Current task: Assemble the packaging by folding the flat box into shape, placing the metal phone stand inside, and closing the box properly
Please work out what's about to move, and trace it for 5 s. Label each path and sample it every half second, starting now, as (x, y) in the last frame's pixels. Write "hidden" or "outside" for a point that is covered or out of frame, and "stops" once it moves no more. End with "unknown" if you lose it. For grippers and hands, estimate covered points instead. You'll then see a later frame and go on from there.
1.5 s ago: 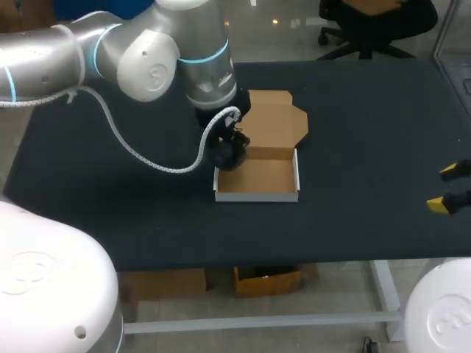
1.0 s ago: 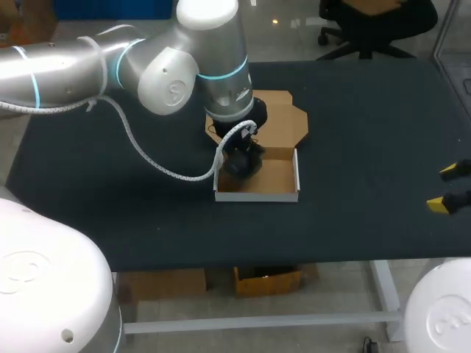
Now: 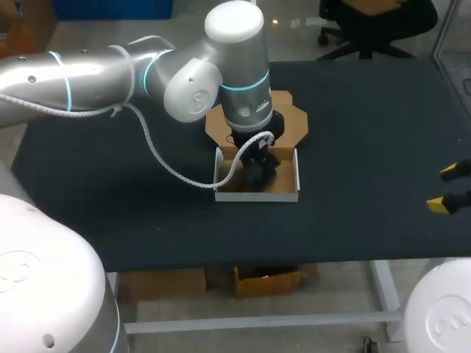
cardboard mailer box: (257, 146) (257, 146) (257, 146) (257, 146) (257, 146) (257, 146) (257, 146) (257, 146) (258, 148) (261, 151) (262, 156)
dark metal phone stand: (258, 174) (259, 174) (259, 175) (259, 176) (259, 176) (259, 176) (259, 176) (259, 176) (260, 178) (262, 182) (262, 187)
robot's left gripper: (258, 169) (259, 170) (259, 168) (256, 163) (257, 163) (257, 163) (260, 167) (259, 175) (262, 187) (267, 196) (267, 207)

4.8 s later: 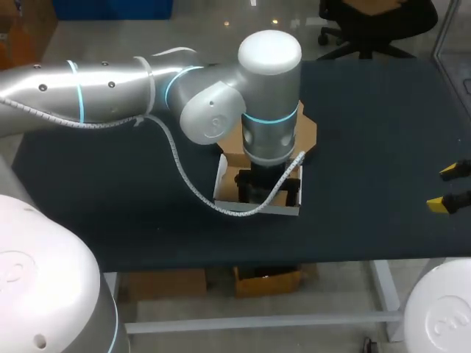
cardboard mailer box: (263, 154) (261, 159) (260, 164) (258, 169) stops
dark metal phone stand: (262, 185) (262, 190) (262, 196) (262, 201) stops
robot's left gripper: (267, 203) (270, 213) (270, 219) (268, 209) (248, 185) (219, 164) (204, 143) (198, 140) (198, 140) (192, 136) (187, 140)
robot's right gripper: (442, 187) (442, 187) (442, 187) (442, 187) (442, 187) (442, 187) (442, 187) (442, 187) (442, 187) (440, 180) (430, 167)

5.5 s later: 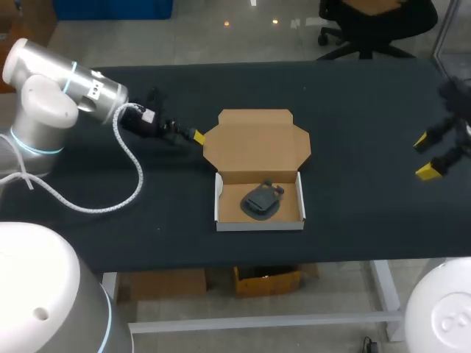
robot's left gripper: (193, 140) (203, 142) (212, 146) (217, 147) (221, 148) (223, 148) (224, 148) (223, 149) (223, 149) (223, 149) (220, 154)
robot's right gripper: (422, 157) (413, 151) (410, 150) (410, 150) (409, 148) (408, 148) (407, 148) (404, 146) (393, 129) (373, 115) (362, 112)

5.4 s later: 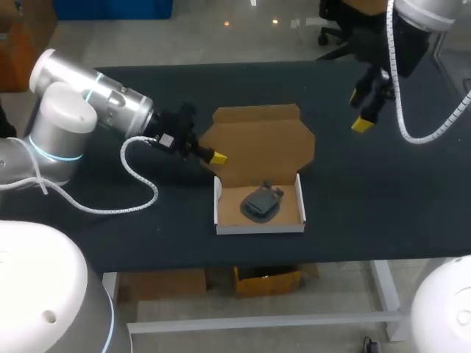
cardboard mailer box: (259, 168) (261, 174) (262, 175) (262, 176) (262, 176) (262, 177) (263, 178) (263, 182) stops
robot's left gripper: (221, 158) (223, 161) (224, 162) (223, 163) (223, 163) (223, 163) (224, 164) (224, 167) stops
robot's right gripper: (357, 112) (352, 110) (346, 109) (335, 103) (319, 95) (314, 93) (310, 97) (299, 99) (283, 95) (273, 92) (270, 91)

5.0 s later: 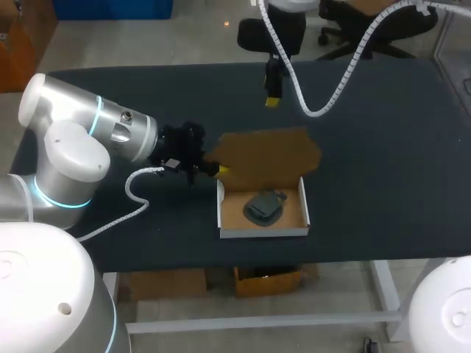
robot's right gripper: (270, 91) (261, 101) (260, 112) (264, 117) (266, 121) (267, 125) (266, 128) (264, 132) stops

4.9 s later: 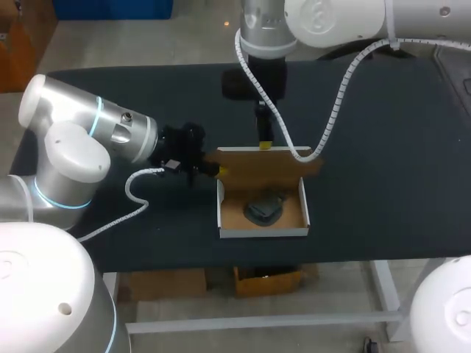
robot's right gripper: (263, 134) (264, 136) (264, 139) (264, 137) (263, 139) (261, 140) (260, 142) (260, 143) stops

